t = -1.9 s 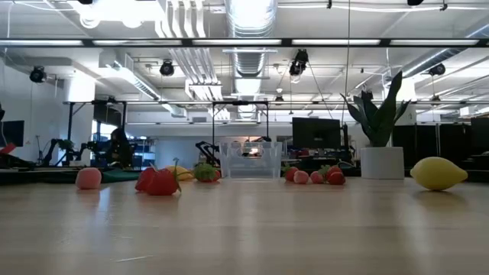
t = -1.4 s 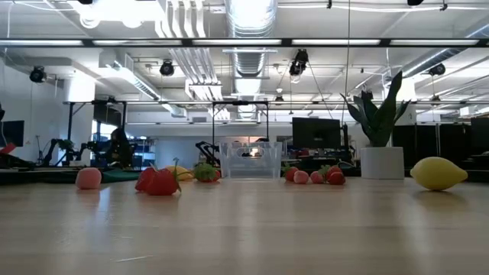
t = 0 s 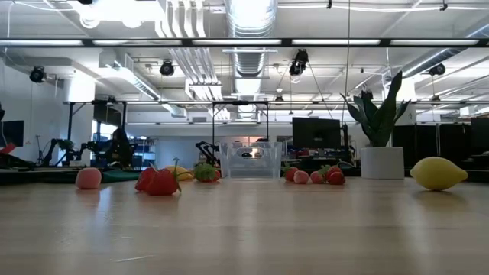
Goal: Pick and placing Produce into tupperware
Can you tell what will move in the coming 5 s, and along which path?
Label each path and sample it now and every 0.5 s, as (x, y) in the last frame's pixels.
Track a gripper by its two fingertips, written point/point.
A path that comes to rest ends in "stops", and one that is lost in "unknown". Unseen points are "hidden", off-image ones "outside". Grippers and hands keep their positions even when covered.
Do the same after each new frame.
robot's right gripper: outside outside outside outside outside outside (296, 29)/(307, 36) (367, 76)/(382, 80) (421, 131)/(436, 131) (416, 154)/(438, 151) (426, 180)/(445, 177)

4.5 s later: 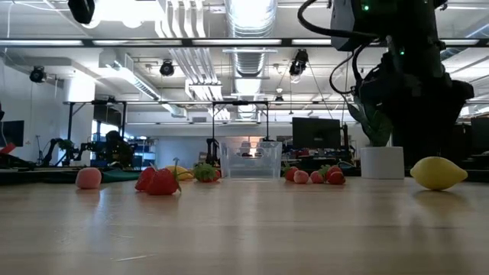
yellow lemon: (439, 173) (439, 173) (443, 173) (359, 133) (275, 92) (257, 129) (259, 165) (266, 167) stops
robot's left gripper: outside outside outside outside outside outside (155, 5)/(155, 5) outside outside outside outside
robot's right gripper: (416, 154)/(438, 151) (426, 180)/(445, 177) (430, 183)/(445, 180) (361, 142)/(377, 146) (262, 94)/(277, 100) (245, 130)/(258, 133) (242, 131)/(259, 133) (257, 89)/(271, 92) (291, 85)/(306, 88) (320, 97)/(336, 99) (321, 94)/(338, 97)

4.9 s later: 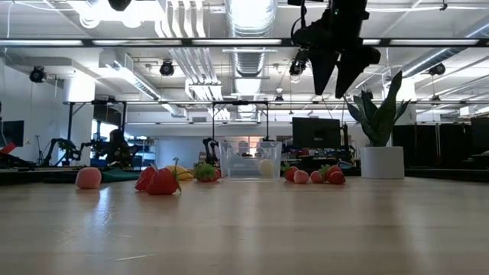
pink peach: (89, 178) (89, 178) (89, 178) (89, 178) (89, 178) (89, 178) (85, 178) (94, 172) (139, 141) (212, 111) (232, 129)
robot's left gripper: outside outside (124, 38)/(124, 38) (105, 116)/(97, 114) (114, 123)/(103, 121) (97, 159)/(87, 159) (92, 174)/(82, 175) (91, 179)/(82, 181) (152, 127)/(148, 129) (222, 99)/(223, 99) (233, 134)/(234, 135)
robot's right gripper: (321, 94)/(338, 97) (321, 94)/(338, 97) (322, 92)/(339, 95) (325, 91)/(342, 95) (350, 107)/(364, 106) (367, 115)/(382, 112) (364, 115)/(380, 113) (363, 115)/(379, 112) (348, 103)/(365, 103) (339, 57)/(356, 65) (339, 46)/(357, 55)

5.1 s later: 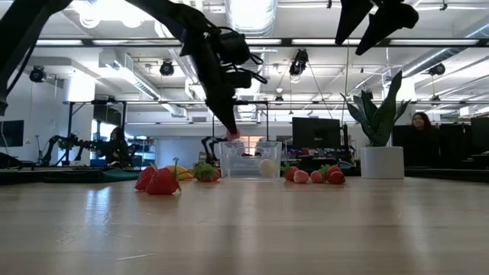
pink peach: (233, 135) (241, 170) stops
red strawberry with green leaves: (331, 173) (331, 173) (331, 173) (331, 173) (331, 173) (331, 173) (329, 174) (324, 169) (308, 146) (293, 122) (272, 138)
small pink berry: (317, 177) (317, 177) (317, 177) (317, 177) (317, 177) (317, 177) (314, 177) (311, 176) (309, 176) stops
robot's left gripper: (234, 132)/(234, 132) (220, 101)/(222, 102) (189, 132)/(197, 128) (186, 133)/(193, 130) (196, 92)/(203, 84) (195, 80)/(202, 71) stops
robot's right gripper: (339, 46)/(357, 55) (335, 55)/(354, 61) (334, 59)/(355, 64) (336, 69)/(357, 75) (340, 127)/(357, 130) (338, 158)/(353, 160) (332, 175)/(345, 175) (326, 175)/(338, 175) (321, 174)/(329, 174) (296, 135)/(304, 138) (260, 128)/(268, 132)

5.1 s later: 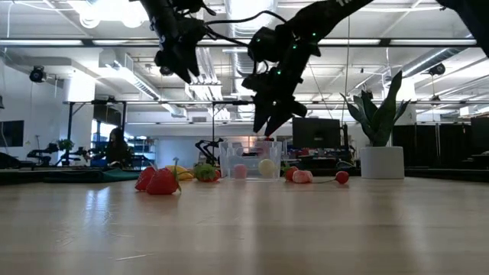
red strawberry with green leaves: (267, 143) (267, 170) stops
robot's left gripper: (190, 82)/(197, 76) (184, 96)/(190, 92) (194, 141)/(195, 141) (202, 161)/(201, 162) (202, 166)/(202, 166) (202, 173)/(202, 174) (216, 166)/(217, 166) (211, 175)/(212, 176) (197, 174)/(198, 173) (190, 171)/(192, 169) (194, 174)/(195, 173)
robot's right gripper: (257, 131)/(266, 135) (263, 103)/(278, 107) (284, 58)/(299, 66) (296, 48)/(311, 56) (293, 54)/(308, 61) (294, 55)/(309, 61) (297, 64)/(313, 70) stops

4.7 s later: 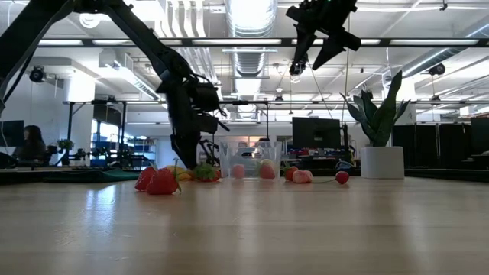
round pink fruit: hidden hidden hidden hidden (241, 133) (246, 170) stops
robot's left gripper: (191, 172)/(193, 170) (190, 178)/(192, 177) (195, 177)/(196, 176) (217, 139)/(218, 138) (240, 131)/(244, 129) (240, 108)/(244, 100) (220, 82)/(224, 71) (197, 100)/(202, 90) (202, 108)/(207, 99) (205, 106)/(210, 97) (206, 106)/(211, 97)
robot's right gripper: (296, 64)/(312, 70) (296, 64)/(313, 70) (297, 64)/(313, 70) (297, 64)/(313, 70) (298, 65)/(315, 71) (329, 90)/(341, 95) (345, 142)/(349, 146) (352, 167)/(353, 166) (350, 178)/(350, 176) (345, 181)/(345, 178) (344, 183)/(344, 181)

